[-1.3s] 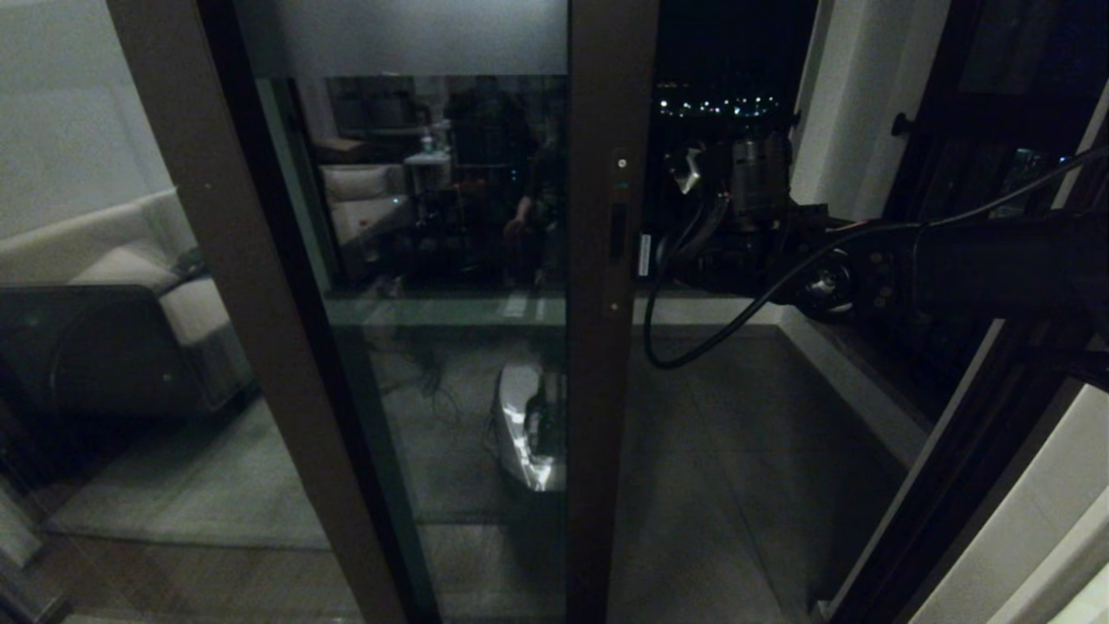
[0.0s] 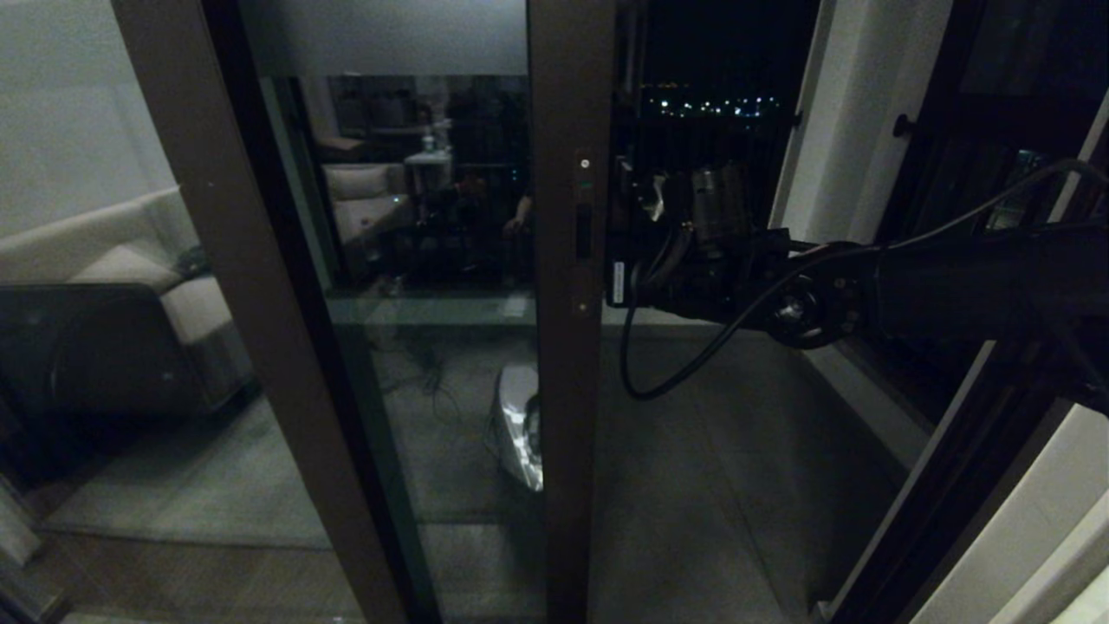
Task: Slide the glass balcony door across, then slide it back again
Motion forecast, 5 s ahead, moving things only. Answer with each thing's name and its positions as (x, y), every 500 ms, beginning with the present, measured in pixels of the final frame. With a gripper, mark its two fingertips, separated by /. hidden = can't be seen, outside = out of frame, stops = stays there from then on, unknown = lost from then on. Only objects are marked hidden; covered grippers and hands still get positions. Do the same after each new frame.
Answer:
robot's right gripper: (626, 260)/(628, 260) (668, 269)/(670, 269) (802, 297)/(804, 297) (1094, 380)/(1097, 379) outside outside outside outside stops

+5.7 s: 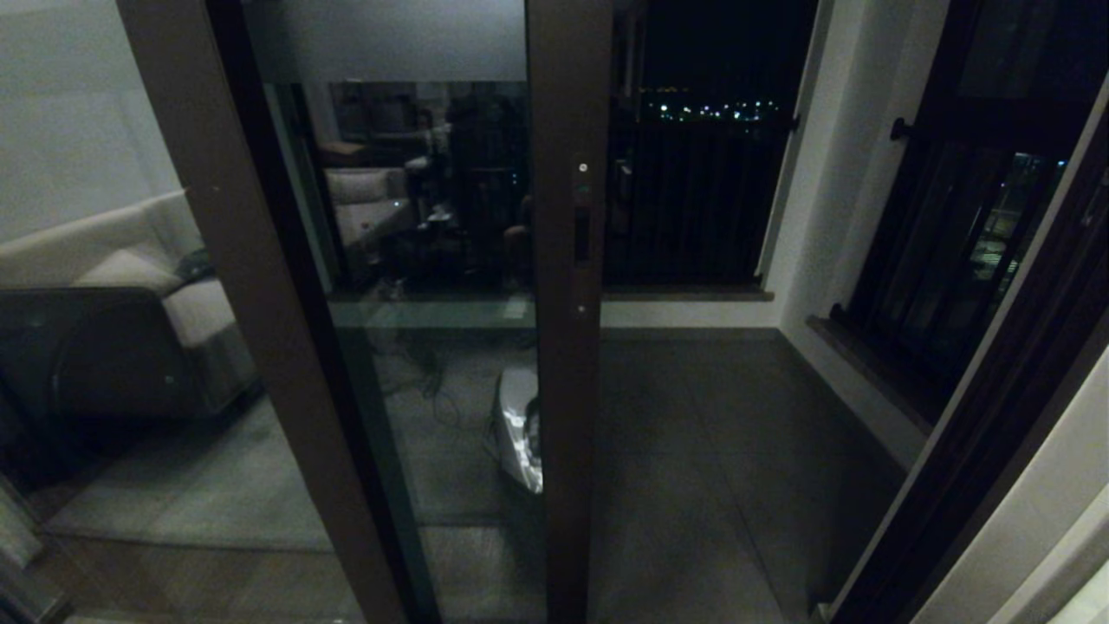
sliding glass door: (438, 298) (438, 298) (438, 298) (438, 298) (438, 298) (438, 298) (438, 298) (436, 298) (431, 298) (423, 298) (415, 298)
robot's left gripper: outside (90, 211)/(94, 213) (439, 161)/(442, 162) (580, 179)/(583, 179) (659, 196)/(662, 196) (655, 172)/(658, 172) (642, 192)/(645, 192) (616, 195)/(619, 195) (598, 192)/(600, 192) (587, 194)/(590, 194) (573, 196)/(575, 196)

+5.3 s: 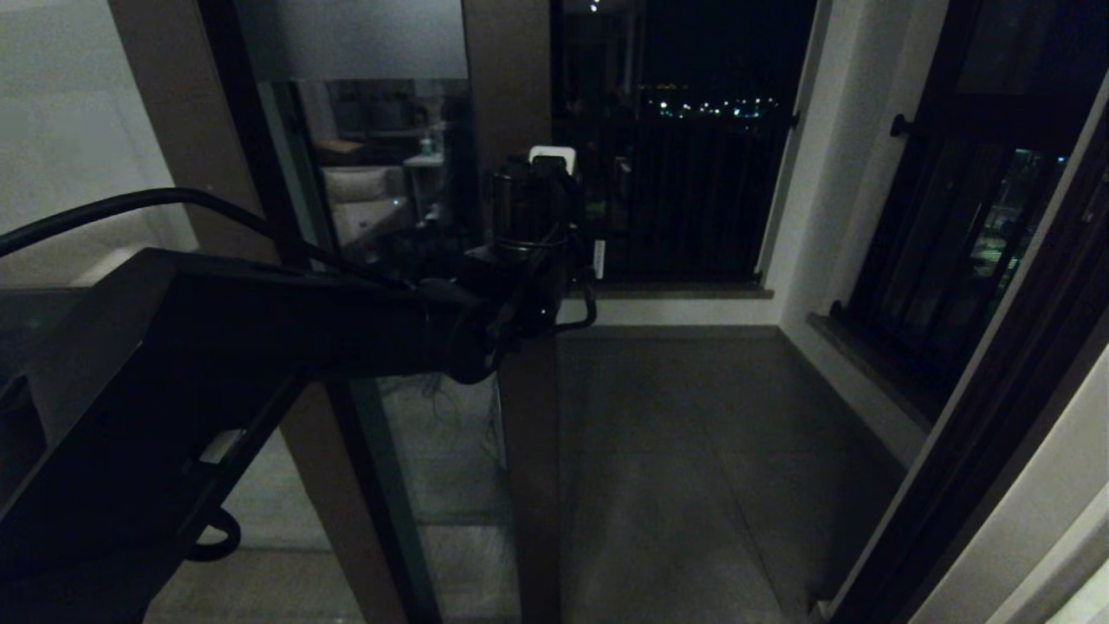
sliding glass door: (411, 298) (398, 299) (386, 299) (375, 300) (367, 301) (358, 301) (351, 302) (345, 302) (342, 302) (336, 303) (331, 303)
robot's left gripper: (563, 196)/(566, 196) (542, 207)/(544, 207) (516, 206)/(518, 207) (493, 202)/(495, 203) (476, 200)/(478, 200) (457, 205)/(460, 205) (448, 203)/(450, 203) (433, 206)/(436, 206) (422, 208)/(425, 208) (416, 211)/(418, 211) (414, 215)/(417, 215)

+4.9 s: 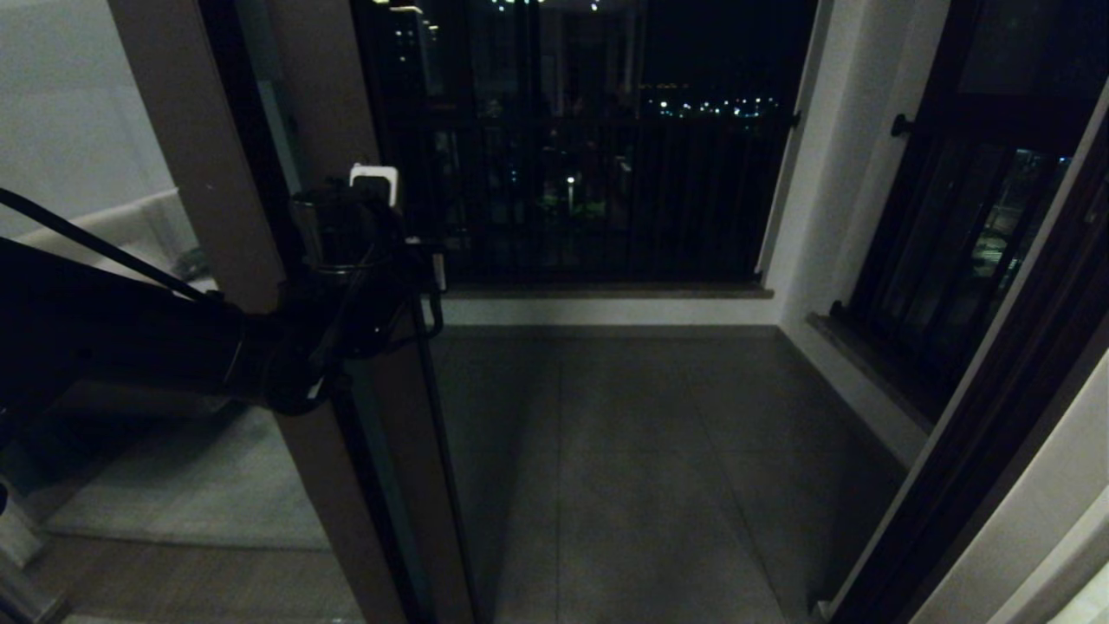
robot's left gripper: (414, 213)/(417, 213) (406, 217)/(408, 217) (400, 217)/(403, 217) (393, 219)/(396, 219) (387, 220)/(390, 220) (381, 218)/(384, 218) (377, 205)/(380, 205) (347, 192)/(350, 192) (159, 261)/(164, 261) outside outside

